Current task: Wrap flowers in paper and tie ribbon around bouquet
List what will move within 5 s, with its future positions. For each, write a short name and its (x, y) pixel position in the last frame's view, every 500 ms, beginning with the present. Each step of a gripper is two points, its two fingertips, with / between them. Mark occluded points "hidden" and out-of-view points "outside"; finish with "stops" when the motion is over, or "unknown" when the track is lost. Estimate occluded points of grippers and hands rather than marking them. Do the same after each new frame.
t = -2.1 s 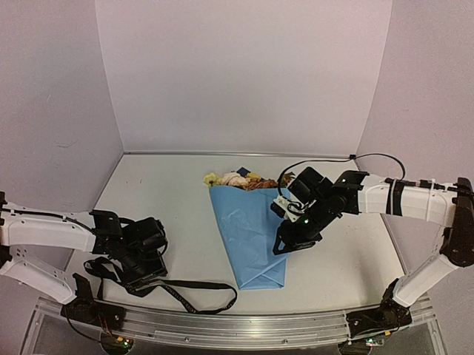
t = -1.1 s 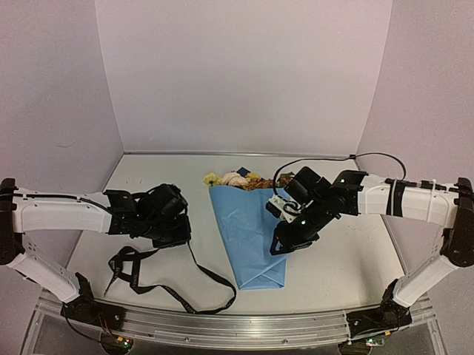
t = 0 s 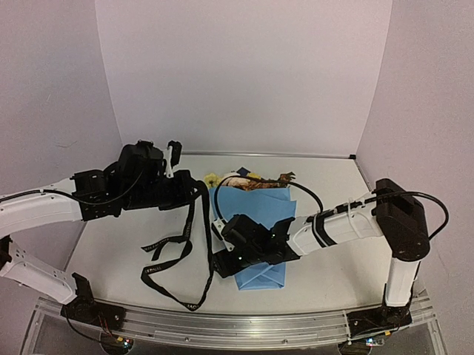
black printed ribbon: (182, 254) (181, 247) (179, 240) (235, 214) (246, 214) (227, 232) (220, 240) (221, 239) (221, 234) (225, 226) (242, 236)
left gripper: (201, 189)/(203, 185) (194, 178)/(195, 175) (176, 166)/(178, 163) (218, 150)/(219, 146) (213, 158)/(215, 155) (177, 184)/(181, 182) (161, 195)/(166, 194) (158, 197)/(162, 195) (146, 195)/(151, 194) (133, 192)/(138, 190) (130, 209)/(134, 206)
right gripper: (210, 265)/(220, 277) (198, 266)/(208, 277) (204, 267)/(208, 274) (307, 203)/(310, 210) (331, 202)/(335, 210) (303, 243)/(309, 251) (276, 260)/(284, 269) (256, 261)/(266, 269) (281, 248)/(289, 255) (321, 236)/(327, 241) (377, 237)/(387, 238)

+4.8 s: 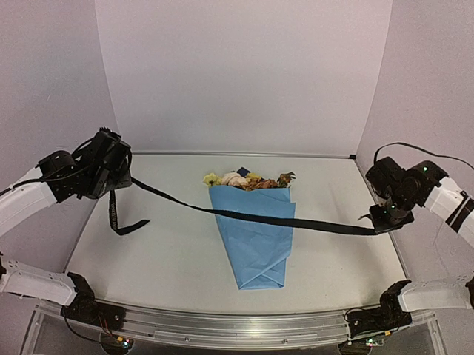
blue paper flower bouquet: (252, 224) (252, 224) (252, 224) (252, 224) (252, 224) (250, 222) (244, 216) (243, 214) (243, 214) (244, 216) (246, 219)
black printed ribbon: (237, 215) (251, 277) (248, 281) (248, 281) (248, 281) (248, 284) (248, 286) (248, 287) (248, 280) (250, 271) (253, 263)
left gripper: (122, 185)/(127, 183) (145, 257)/(150, 253) (175, 239)/(183, 230) (202, 249)/(208, 243) (220, 264)/(222, 260) (228, 277)/(230, 273) (225, 278)/(227, 274) (214, 287)/(217, 283) (215, 282)/(218, 278) (217, 267)/(219, 264) (216, 252)/(217, 249)
right gripper: (376, 230)/(381, 231) (380, 251)/(399, 251) (350, 251)/(373, 253) (301, 249)/(321, 253) (270, 249)/(291, 254) (271, 253)/(284, 256) (266, 241)/(272, 244) (263, 237)/(269, 239) (263, 236)/(268, 239) (263, 239)/(269, 242) (265, 244)/(270, 247)

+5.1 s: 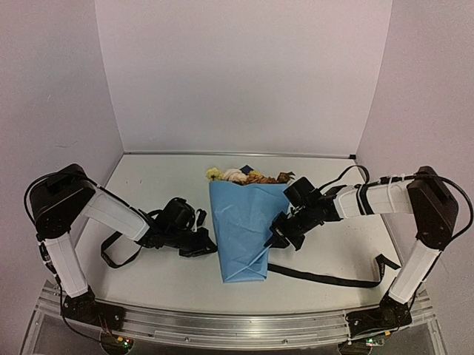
black printed ribbon: (253, 263) (253, 264) (253, 264) (253, 264) (253, 264) (252, 263) (251, 262) (250, 261) (249, 249) (249, 235) (249, 224)
left gripper: (216, 251)/(217, 248) (213, 247)/(214, 244) (207, 241)/(211, 236) (197, 235)/(202, 228) (179, 231)/(185, 223) (156, 239)/(162, 233) (132, 249)/(138, 245) (109, 260)/(114, 257) (114, 235)/(117, 233) (122, 206)/(126, 203) (129, 184)/(132, 181)
right gripper: (265, 245)/(270, 247) (269, 247)/(284, 258) (311, 258)/(329, 271) (342, 267)/(361, 280) (354, 271)/(367, 285) (352, 268)/(362, 279) (348, 264)/(355, 272) (343, 260)/(348, 264) (348, 237)/(353, 240) (354, 211)/(359, 214) (359, 191)/(363, 194)

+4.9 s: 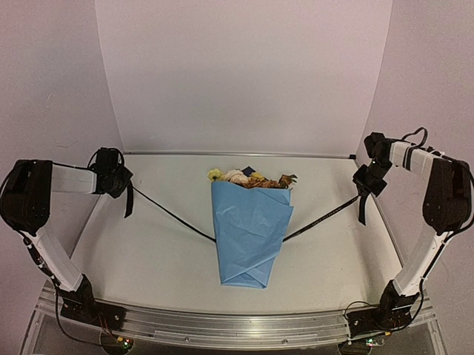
black printed ribbon: (249, 225) (250, 222) (250, 219) (268, 221) (272, 228) (271, 227) (269, 227) (266, 228) (266, 231) (266, 234) (267, 238)
left gripper: (129, 184)/(132, 181) (130, 180)/(133, 177) (130, 176)/(133, 173) (227, 173)/(229, 169) (287, 225)/(291, 222) (284, 221)/(288, 217) (250, 213)/(256, 209) (217, 205)/(223, 200) (210, 207)/(216, 201) (213, 212)/(218, 206) (215, 216)/(221, 211)
right gripper: (358, 192)/(363, 195) (361, 190)/(365, 193) (363, 188)/(367, 191) (343, 188)/(348, 191) (328, 184)/(332, 186) (313, 178)/(317, 181) (283, 187)/(287, 191) (253, 196)/(256, 201) (247, 207)/(253, 212) (251, 219)/(259, 223) (254, 231)/(265, 234)

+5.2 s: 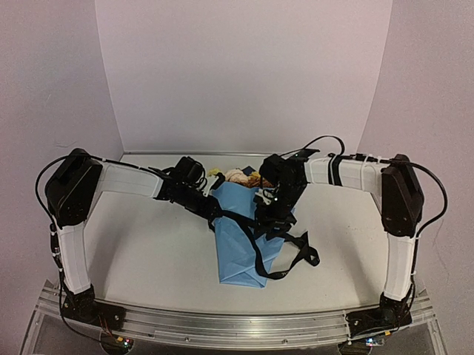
black printed ribbon: (267, 240) (267, 240) (269, 232) (267, 230) (265, 233) stops
left gripper: (216, 218)/(221, 213) (216, 218)/(221, 213) (216, 217)/(221, 212) (216, 214)/(221, 209) (217, 211)/(221, 207) (219, 210)/(223, 206) (219, 210)/(223, 206) (220, 210)/(224, 206) (223, 212)/(227, 208) (226, 220)/(230, 216) (226, 228)/(229, 225)
right gripper: (256, 235)/(267, 239) (256, 244)/(261, 246) (267, 203)/(272, 206) (259, 197)/(263, 201) (243, 217)/(247, 220) (235, 223)/(239, 226) (230, 219)/(234, 222) (230, 216)/(234, 219) (240, 217)/(245, 220) (243, 212)/(252, 215) (248, 213)/(258, 217)

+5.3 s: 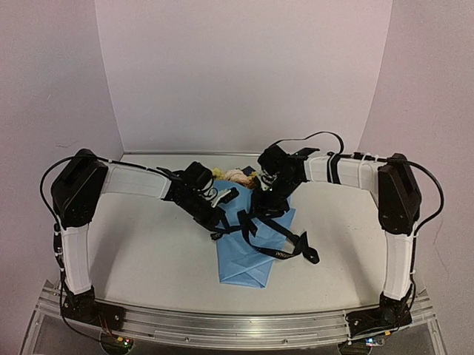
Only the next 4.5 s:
black printed ribbon: (265, 235) (263, 235) (261, 235) (260, 235) (260, 235) (260, 235) (259, 235) (258, 232) (258, 225) (258, 219)
left gripper: (225, 233)/(229, 230) (229, 228)/(233, 225) (234, 222)/(238, 219) (237, 218)/(241, 215) (236, 219)/(240, 216) (235, 219)/(240, 217) (234, 220)/(238, 217) (224, 219)/(229, 216) (195, 214)/(200, 212) (174, 210)/(179, 209)
right gripper: (251, 214)/(261, 217) (271, 222)/(284, 225) (290, 230)/(306, 233) (306, 238)/(324, 241) (305, 246)/(324, 249) (305, 252)/(322, 256) (306, 255)/(317, 258) (311, 248)/(317, 250) (325, 228)/(331, 230) (335, 214)/(341, 214)

